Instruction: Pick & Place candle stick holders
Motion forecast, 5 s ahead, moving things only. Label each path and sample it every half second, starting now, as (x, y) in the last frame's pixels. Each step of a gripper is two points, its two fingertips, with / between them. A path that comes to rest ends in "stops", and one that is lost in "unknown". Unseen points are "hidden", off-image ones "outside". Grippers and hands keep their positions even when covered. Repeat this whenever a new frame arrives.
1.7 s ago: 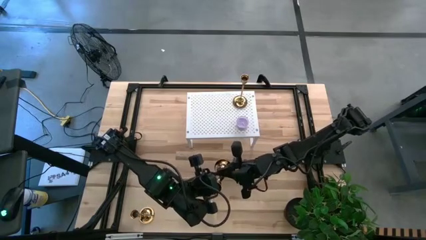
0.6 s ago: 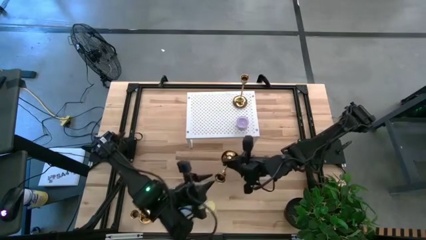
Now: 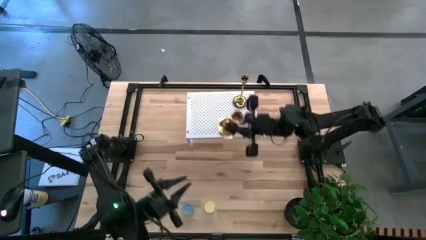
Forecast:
short brass candlestick holder: (231, 125) (221, 115) (212, 105) (210, 102) (214, 105) (218, 108) (219, 109) (219, 110) (219, 110) (219, 114) (218, 119)
robot's left gripper: (188, 175)/(192, 181) (179, 155)/(182, 161) (179, 159)/(182, 165) stops
robot's right gripper: (224, 126)/(224, 125) (214, 98)/(214, 98) (206, 102)/(206, 102) (217, 102)/(217, 102) (219, 103)/(219, 102) (216, 107)/(217, 107) (216, 110)/(216, 110) (216, 111)/(217, 111) (216, 112)/(216, 112) (212, 114)/(212, 113) (213, 117)/(213, 117)

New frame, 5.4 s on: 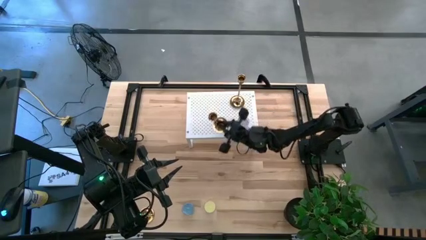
short brass candlestick holder: (218, 122) (204, 131) (208, 122) (208, 121) (210, 121) (211, 122) (212, 123) (213, 122) stops
robot's right gripper: (215, 123)/(215, 122) (203, 128)/(203, 128) (206, 121)/(206, 121) (207, 121)/(207, 120) (208, 120)/(209, 120) (209, 122)/(210, 120) (209, 125)/(211, 122) (211, 121)/(215, 116) (213, 122)/(217, 117) (217, 125)/(221, 120) (227, 144)/(228, 142)

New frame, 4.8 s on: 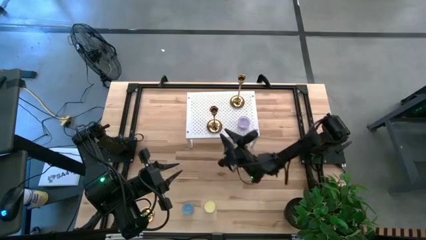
robot's left gripper: (180, 164)/(182, 170) (180, 165)/(182, 171) (185, 172)/(187, 178) (186, 171)/(188, 177) (186, 171)/(188, 177) (185, 172)/(188, 178) (183, 178)/(185, 183) (182, 180)/(184, 186) (183, 175)/(188, 187) (176, 189)/(180, 204) (177, 191)/(185, 203)
robot's right gripper: (221, 134)/(225, 130) (245, 157)/(246, 157) (269, 181)/(269, 181) (255, 178)/(255, 178) (241, 172)/(241, 172) (238, 162)/(238, 162) (246, 166)/(246, 166) (248, 170)/(248, 170) (248, 171)/(248, 170) (248, 170)/(248, 170) (242, 168)/(242, 168)

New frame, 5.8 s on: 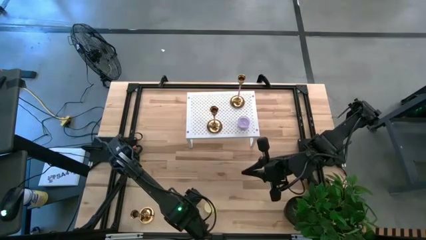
robot's left gripper: (181, 204)/(190, 214) (178, 200)/(187, 210) (175, 197)/(184, 207) (179, 200)/(187, 210) (178, 198)/(185, 208) (180, 197)/(186, 206) (181, 200)/(186, 207) (181, 200)/(186, 207) (182, 202)/(185, 206) (186, 207)/(187, 208) (183, 207)/(183, 207)
robot's right gripper: (243, 173)/(242, 173) (244, 178)/(244, 178) (244, 179)/(244, 179) (244, 179)/(244, 179) (245, 180)/(244, 180) (245, 180)/(244, 180) (245, 181)/(245, 180) (245, 181)/(245, 181) (246, 184)/(246, 184) stops

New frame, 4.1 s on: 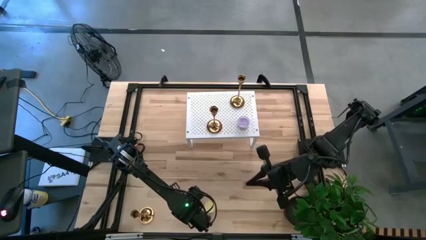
blue candle in glass: hidden hidden hidden hidden hidden hidden (194, 104) (191, 95) (192, 94) (196, 97) (198, 98)
robot's left gripper: (181, 203)/(184, 206) (184, 208)/(185, 209) (184, 203)/(184, 204) (188, 197)/(188, 197) (202, 173)/(202, 173) (197, 135)/(197, 135) (181, 88)/(181, 88) (175, 85)/(175, 85) (186, 93)/(186, 93) (191, 99)/(191, 99) (191, 96)/(191, 96)

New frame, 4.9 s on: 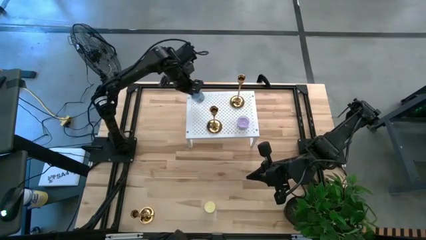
blue candle in glass: (198, 97) (197, 104) (197, 107) stops
robot's left gripper: (192, 94)/(192, 94) (190, 101)/(190, 101) (192, 104)/(192, 104) (192, 103)/(193, 104) (193, 105)/(196, 106) (188, 99)/(191, 100) (168, 96)/(171, 98) (165, 124)/(167, 128) (162, 160)/(164, 164) (156, 178)/(158, 182) (137, 194)/(140, 197)

